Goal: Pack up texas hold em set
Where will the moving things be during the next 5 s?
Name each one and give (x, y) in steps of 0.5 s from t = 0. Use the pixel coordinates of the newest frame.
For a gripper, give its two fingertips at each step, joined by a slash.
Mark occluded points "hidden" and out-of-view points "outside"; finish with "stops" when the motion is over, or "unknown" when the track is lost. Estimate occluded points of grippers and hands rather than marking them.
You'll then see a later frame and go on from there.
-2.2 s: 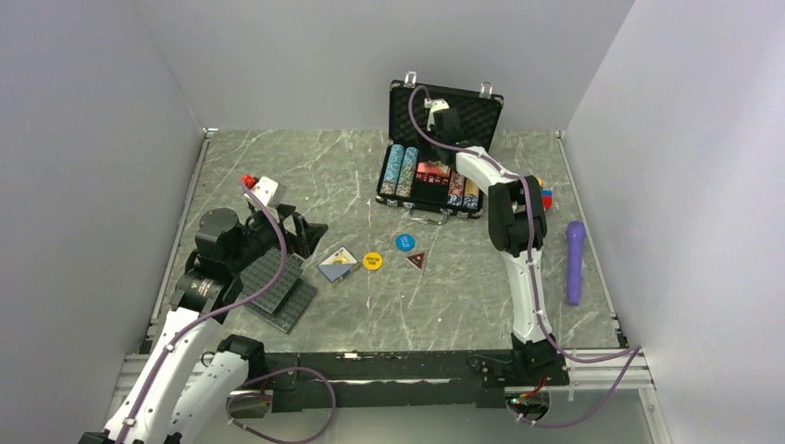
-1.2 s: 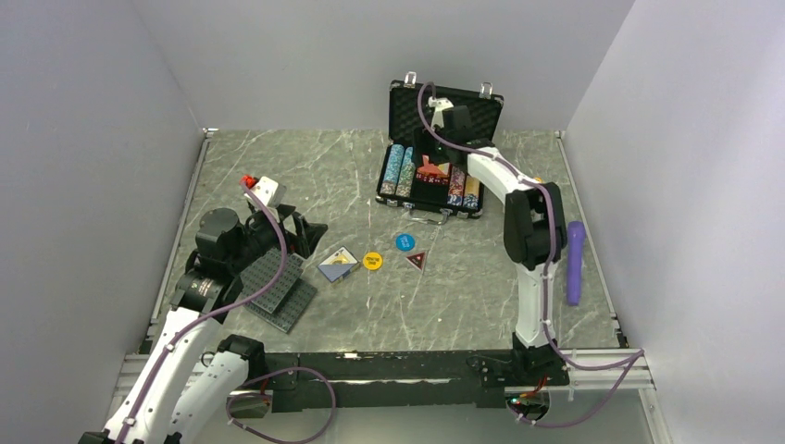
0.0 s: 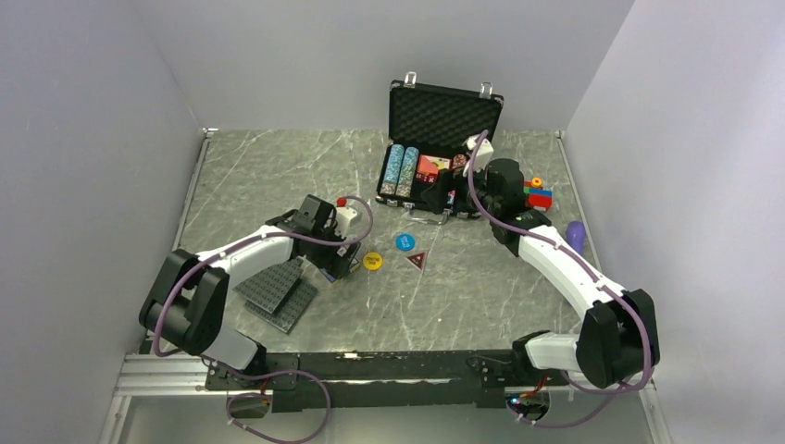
blue playing card deck: (339, 265) (349, 264) (360, 263) hidden hidden hidden (408, 240) (444, 188) (435, 180) (430, 188) (430, 189)
robot's left gripper: (321, 255)/(347, 273) (326, 259)/(347, 275) (334, 261)/(350, 276) (361, 260)/(372, 282) (369, 269)/(378, 293) (367, 267)/(376, 291) (352, 245)/(371, 279) (307, 213)/(338, 236) stops
robot's right gripper: (423, 193)/(450, 184) (423, 192)/(450, 184) (426, 199)/(453, 193) (407, 237)/(426, 233) (385, 263)/(396, 262) (379, 270)/(381, 270) (420, 227)/(424, 227) (451, 186)/(455, 187) (439, 176)/(443, 177) (435, 182)/(438, 184) (435, 180)/(441, 184)

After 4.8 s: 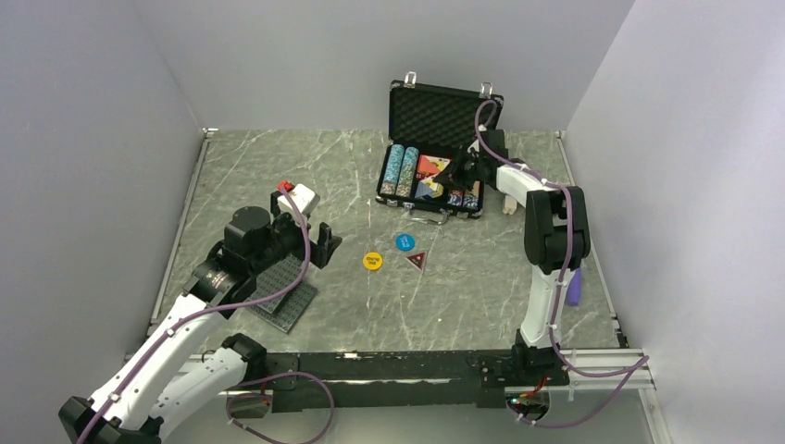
robot's right gripper: (435, 181)/(438, 183) (438, 170)/(457, 179) (438, 176)/(456, 182) (434, 186)/(449, 190) (432, 188)/(444, 192) (429, 187)/(445, 190) (427, 167)/(456, 167) (423, 221)/(453, 217) (423, 236)/(449, 234) stops

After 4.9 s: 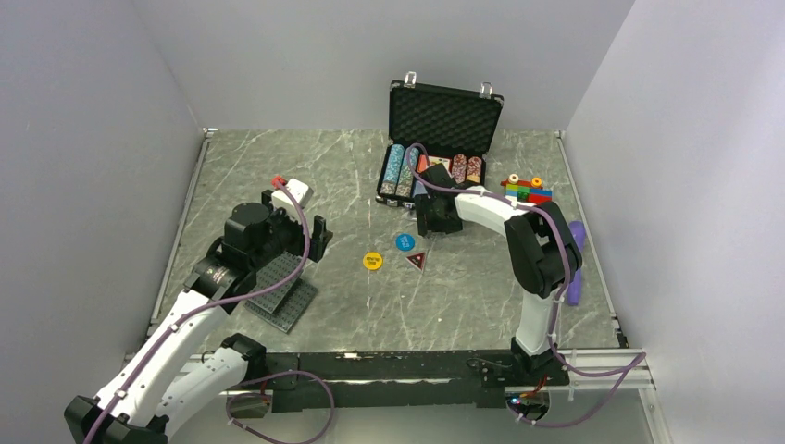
robot's right gripper: (424, 233)/(445, 231) (426, 235)/(445, 233) (428, 235)/(444, 234) (427, 214)/(444, 212) (430, 160)/(446, 159) (431, 167)/(446, 166) (433, 167)/(448, 166) (432, 166)/(449, 165) (429, 166)/(450, 165) (427, 161)/(452, 158) (395, 231)/(418, 222)

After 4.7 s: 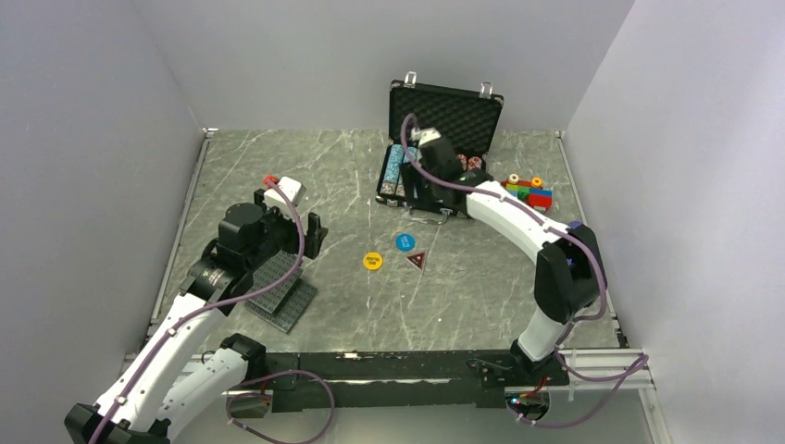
blue round blind button: (406, 243) (406, 243) (406, 243) (406, 243) (406, 243) (407, 242) (408, 239) (410, 232) hidden (423, 186) (423, 187)
robot's right gripper: (407, 195)/(431, 189) (393, 241)/(416, 232) (394, 249)/(415, 241) (394, 245)/(415, 237) (396, 246)/(415, 240) (398, 245)/(415, 239) (399, 245)/(414, 239) (404, 227)/(419, 221) (426, 166)/(443, 164) (416, 187)/(431, 184) (416, 187)/(430, 184)

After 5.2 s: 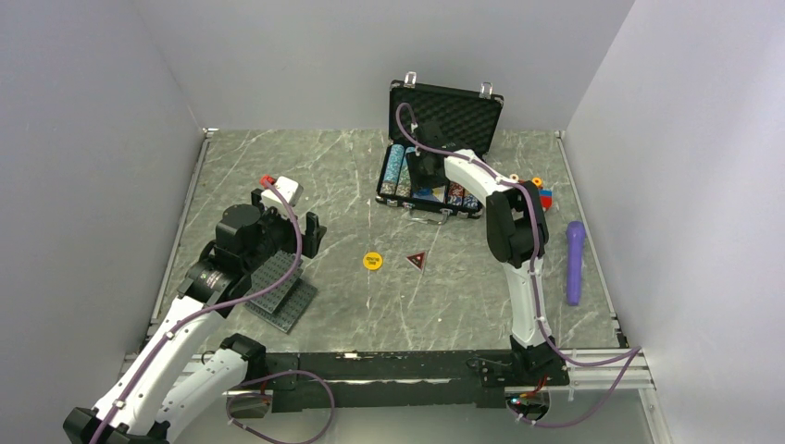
robot's right gripper: (416, 189)/(431, 187) (414, 189)/(432, 186) (415, 188)/(434, 184) (386, 226)/(405, 218) (367, 259)/(385, 250) (365, 261)/(384, 252) (362, 264)/(382, 254) (361, 265)/(381, 254) (363, 266)/(380, 256) (365, 265)/(380, 257) (371, 255)/(386, 247)

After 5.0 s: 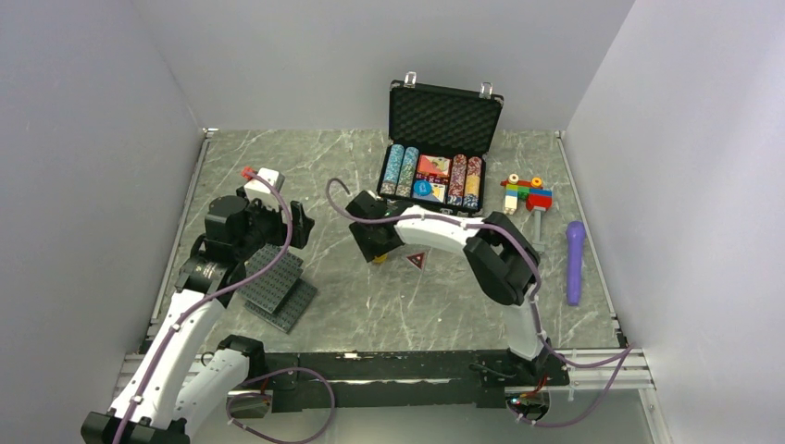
yellow round blind button: (379, 255) hidden (425, 164) (425, 164) (424, 163) (424, 163) (424, 163) (424, 163) hidden (424, 163) (424, 163)
robot's right gripper: (371, 255)/(386, 248) (413, 178)/(429, 175) (420, 169)/(435, 167) (416, 165)/(431, 163) (416, 163)/(431, 160) (417, 163)/(431, 161) (416, 164)/(434, 161) (416, 168)/(438, 163) (409, 200)/(434, 190) (404, 258)/(424, 241) (404, 262)/(423, 243)

